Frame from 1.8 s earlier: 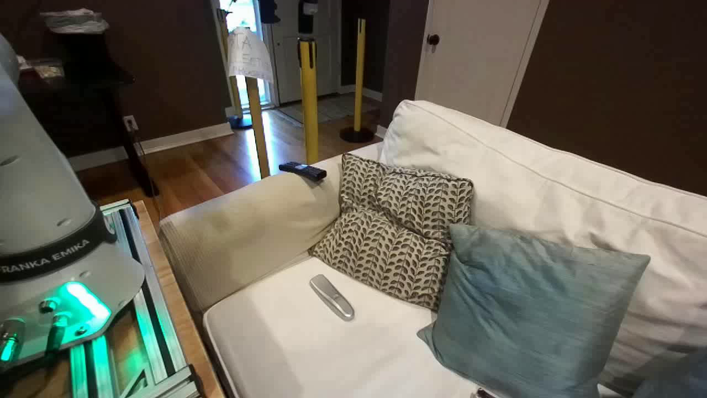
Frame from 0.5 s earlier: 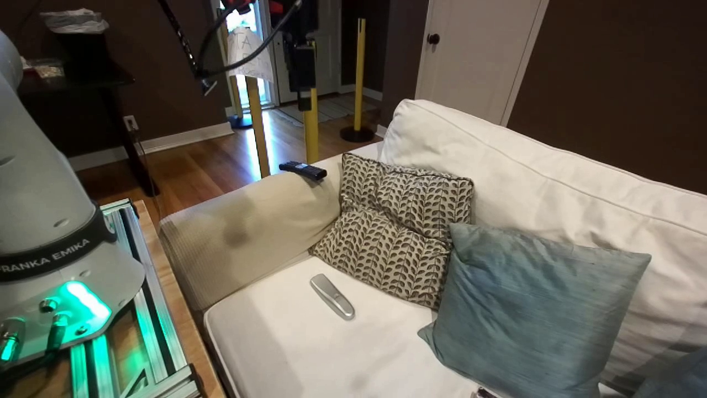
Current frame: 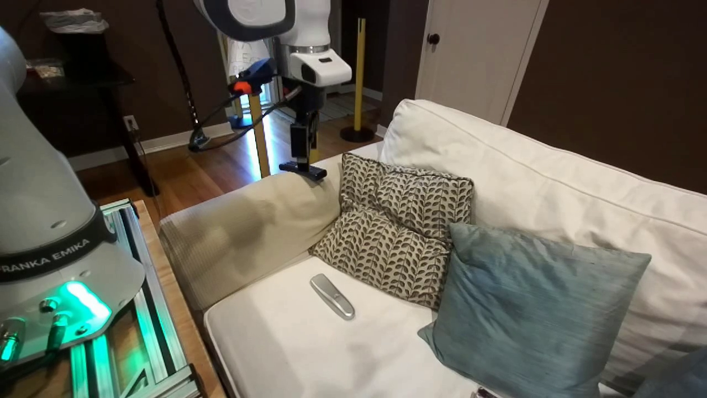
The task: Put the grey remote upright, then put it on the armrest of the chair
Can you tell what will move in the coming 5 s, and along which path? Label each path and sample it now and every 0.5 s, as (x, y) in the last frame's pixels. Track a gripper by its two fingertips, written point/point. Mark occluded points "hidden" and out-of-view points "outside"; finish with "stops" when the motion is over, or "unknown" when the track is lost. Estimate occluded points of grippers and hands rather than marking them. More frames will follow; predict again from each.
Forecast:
gripper: (305, 171)/(311, 149) (303, 188)/(314, 167) (308, 192)/(322, 170) (321, 216)/(340, 195) (319, 231)/(340, 212) (311, 253)/(334, 236) (317, 255)/(339, 237) (314, 257)/(334, 241) (302, 273)/(324, 259) (302, 281)/(325, 268) (309, 285)/(324, 277)

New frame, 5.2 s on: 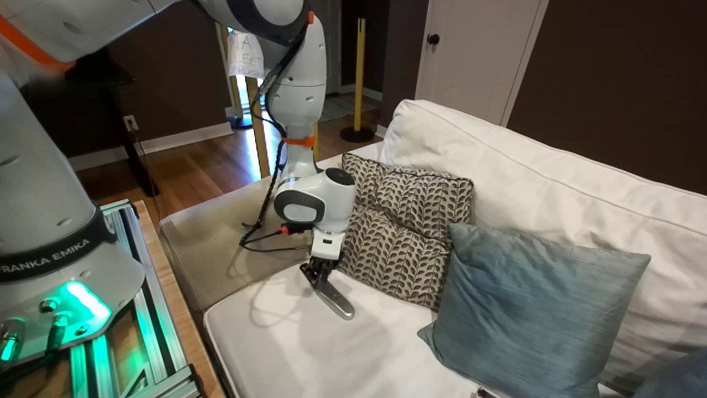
grey remote: (333, 297) (333, 297) (333, 297) (334, 297) (338, 289) (342, 278) (336, 274) (328, 280) (331, 291) (334, 300) (326, 305)
gripper: (314, 285)/(323, 280) (315, 283)/(325, 278) (312, 284)/(334, 271) (315, 285)/(331, 275) (316, 284)/(328, 276) (320, 265)/(331, 255) (314, 259)/(325, 246) (300, 257)/(312, 243) (306, 270)/(320, 257) (319, 280)/(335, 268) (317, 291)/(334, 281)

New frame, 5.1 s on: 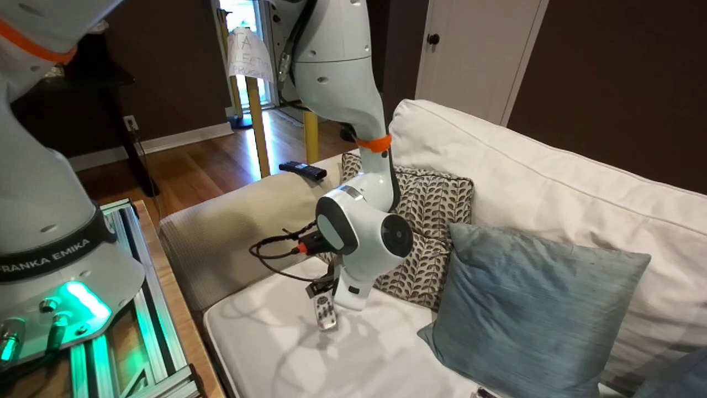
grey remote: (324, 306) (324, 306) (324, 306) (324, 306) (324, 306) (324, 306) (324, 306) (326, 306) (321, 289) (302, 257) (291, 229)
gripper: (312, 292)/(333, 280) (307, 295)/(333, 282) (304, 294)/(331, 282) (305, 295)/(332, 283) (312, 297)/(339, 283) (307, 293)/(333, 280) (307, 300)/(333, 288) (314, 305)/(330, 298) (312, 288)/(325, 280) (292, 255)/(305, 246) (277, 229)/(291, 221)

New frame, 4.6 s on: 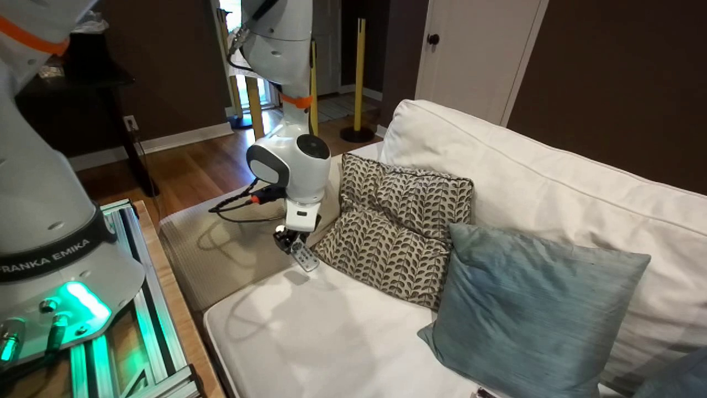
grey remote: (298, 251) (289, 223) (284, 218) (278, 214) (274, 205) (279, 194) (281, 186) (279, 183) stops
gripper: (288, 251)/(301, 242) (277, 223)/(291, 215) (277, 217)/(292, 209) (267, 215)/(281, 207) (262, 207)/(276, 199) (272, 195)/(285, 186) (271, 188)/(283, 180) (269, 182)/(281, 175) (270, 180)/(281, 174) (267, 176)/(285, 169) (263, 173)/(283, 165)

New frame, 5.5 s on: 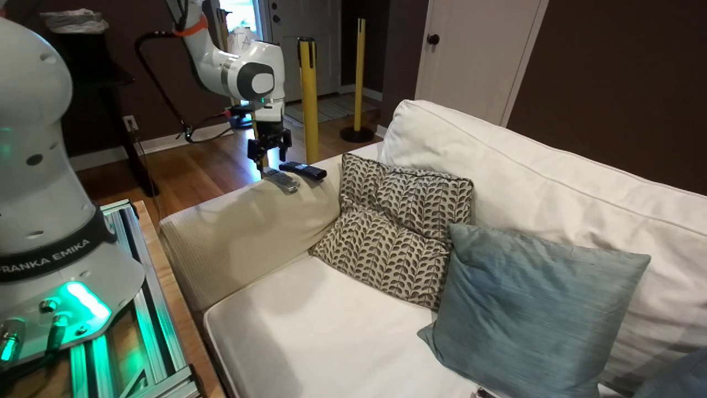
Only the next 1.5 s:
gripper: (261, 169)/(282, 160) (259, 165)/(279, 154) (270, 165)/(285, 151) (274, 160)/(285, 144)

